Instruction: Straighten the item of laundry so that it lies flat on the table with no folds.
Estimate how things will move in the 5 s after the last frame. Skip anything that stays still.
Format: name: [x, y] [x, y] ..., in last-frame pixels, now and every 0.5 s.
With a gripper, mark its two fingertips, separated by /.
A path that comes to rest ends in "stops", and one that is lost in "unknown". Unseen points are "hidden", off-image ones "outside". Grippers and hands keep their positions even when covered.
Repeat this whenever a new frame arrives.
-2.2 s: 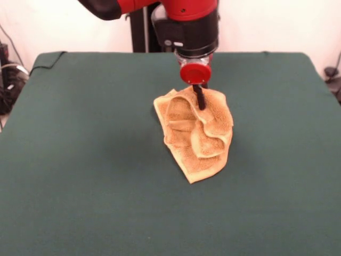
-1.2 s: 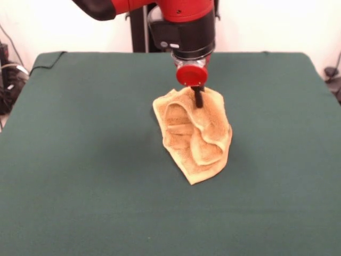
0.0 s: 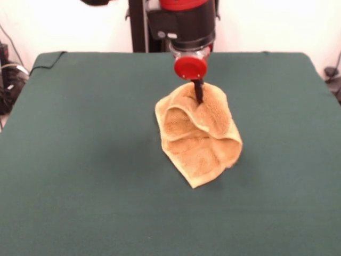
orange towel: [198, 133] [186, 127] [173, 115] [159, 104] [138, 92] [115, 78] [99, 73] [88, 71] [67, 67] [39, 62] [27, 58]
gripper: [202, 93]/[202, 93] [194, 76]/[194, 76] [188, 59]/[188, 60] [176, 51]/[176, 51] [158, 36]/[158, 36] [136, 11]/[136, 11] outside outside outside outside outside

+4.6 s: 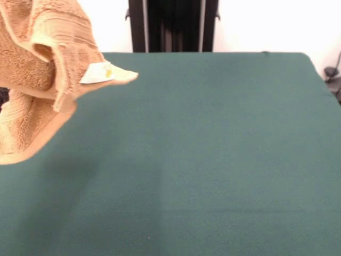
orange towel: [36, 61] [24, 57] [14, 53] [11, 48] [14, 43] [24, 43] [38, 46] [48, 49] [58, 51] [65, 55] [89, 97]
gripper: outside outside outside outside outside outside outside outside outside outside [86, 2]/[78, 5]

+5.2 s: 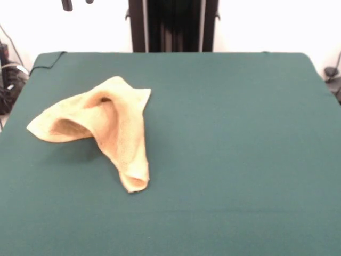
gripper: [91, 2]/[76, 7] [93, 3]/[78, 9] [111, 13]/[98, 20] [126, 31]/[114, 39] [138, 43]/[127, 52] [146, 50]/[136, 59] [151, 52]/[142, 63] [160, 60]/[151, 71] [162, 70]/[153, 81] [160, 83]/[151, 95] [149, 90]/[138, 101]

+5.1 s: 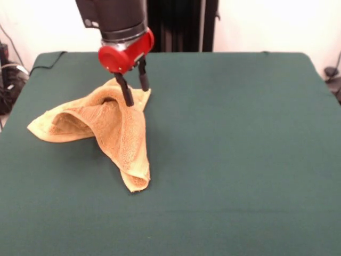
gripper: [147, 89]/[136, 100] [122, 73]/[108, 83] [105, 71]/[90, 81] [97, 74]/[81, 84] [90, 72]/[75, 82] [89, 68]/[75, 77] [99, 67]/[85, 75] [115, 63]/[102, 70] [122, 62]/[109, 69] [129, 68]/[117, 76] [142, 73]/[130, 80]

